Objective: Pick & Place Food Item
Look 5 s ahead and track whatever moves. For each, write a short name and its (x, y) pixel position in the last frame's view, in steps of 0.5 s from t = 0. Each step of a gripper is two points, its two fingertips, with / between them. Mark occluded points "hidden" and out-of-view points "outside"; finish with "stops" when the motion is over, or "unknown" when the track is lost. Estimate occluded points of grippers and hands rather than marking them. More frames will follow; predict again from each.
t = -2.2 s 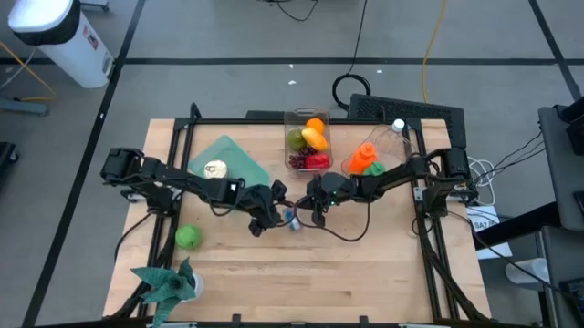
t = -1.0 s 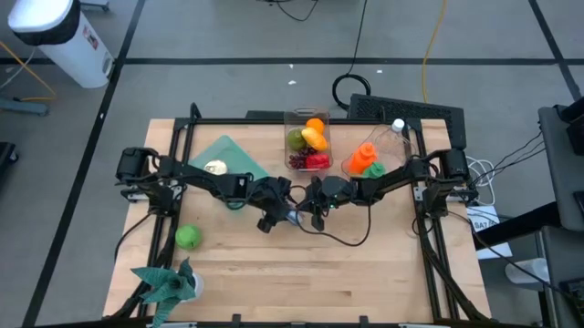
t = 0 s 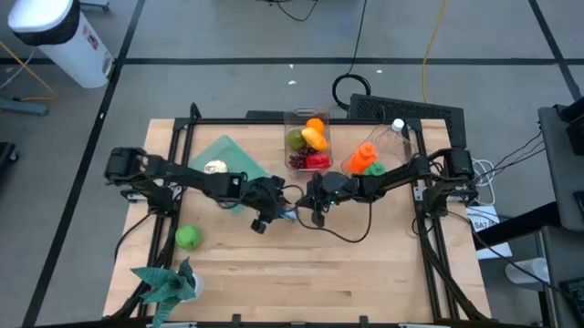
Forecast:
blue and silver can: (287, 213) (236, 190) hidden hidden hidden hidden hidden hidden hidden hidden hidden
robot's left gripper: (291, 206)/(286, 216) (243, 165)/(245, 176) (232, 166)/(234, 176) (232, 173)/(232, 183) (231, 178)/(231, 196) (231, 186)/(231, 197) (228, 177)/(230, 188) (231, 175)/(233, 185) (230, 174)/(231, 183) (228, 174)/(230, 184) (227, 180)/(230, 198)

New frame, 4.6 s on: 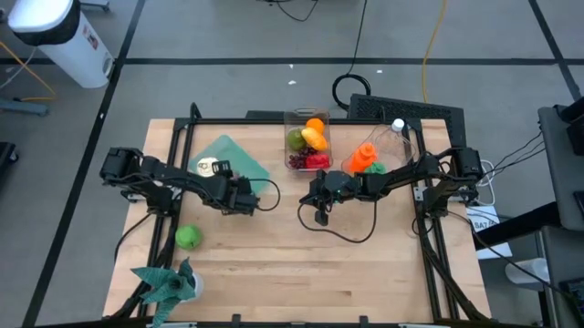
robot's left gripper: (228, 177)/(230, 188) (226, 180)/(229, 198) (224, 185)/(226, 201) (218, 182)/(219, 192) (218, 171)/(221, 181) (224, 173)/(227, 183) (228, 181)/(231, 193) (223, 178)/(227, 200) (228, 179)/(231, 199) (227, 187)/(227, 190) (225, 183)/(225, 184)

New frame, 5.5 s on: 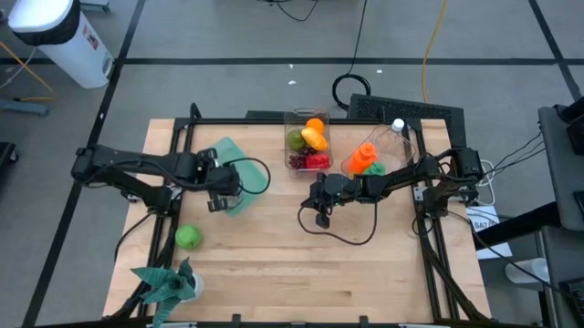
robot's left gripper: (223, 180)/(223, 180) (224, 179)/(225, 188) (221, 179)/(223, 202) (223, 176)/(224, 198) (222, 178)/(222, 202) (222, 179)/(222, 201) (225, 183)/(225, 194) (224, 170)/(226, 180) (226, 183)/(227, 195) (223, 190)/(224, 212) (221, 182)/(221, 202)

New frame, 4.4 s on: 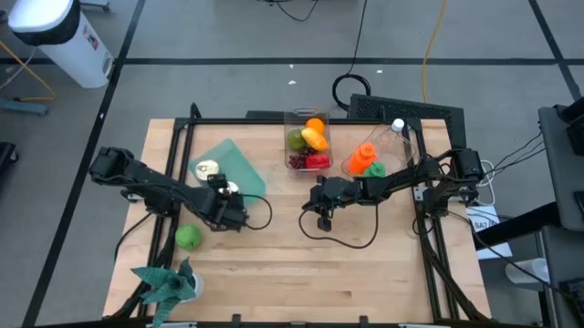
robot's left gripper: (223, 190)/(224, 210) (221, 187)/(221, 208) (214, 192)/(215, 198) (193, 219)/(193, 221) (187, 214)/(188, 229) (185, 225)/(187, 248) (184, 225)/(188, 249) (187, 226)/(191, 249) (185, 232)/(188, 249) (186, 233)/(189, 250) (194, 227)/(197, 244)

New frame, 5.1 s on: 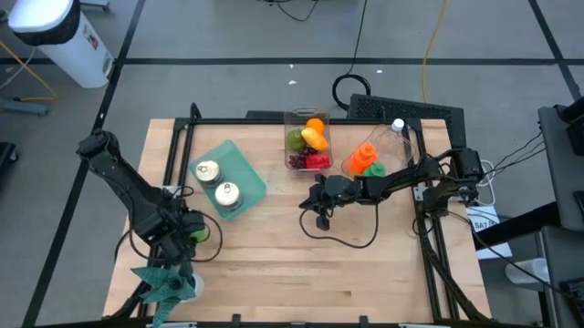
green apple: (197, 231) (199, 214) (231, 189) (272, 163) (304, 143) (299, 146) stops
robot's left gripper: (192, 222)/(195, 239) (192, 199)/(196, 218) (213, 152)/(224, 171) (278, 121)/(287, 137) (304, 136)/(311, 150) (304, 130)/(311, 150) (263, 123)/(268, 140) (209, 131)/(209, 132) (184, 141)/(184, 142) (206, 166)/(206, 166) (224, 180)/(224, 180)
robot's right gripper: (299, 207)/(299, 207) (299, 207)/(299, 207) (299, 206)/(299, 206) (304, 219)/(304, 219) (308, 222)/(308, 222) (307, 221)/(307, 221) (308, 221)/(308, 221) (314, 182)/(314, 182) (345, 191)/(345, 191) (365, 185)/(365, 185) (364, 185)/(364, 185)

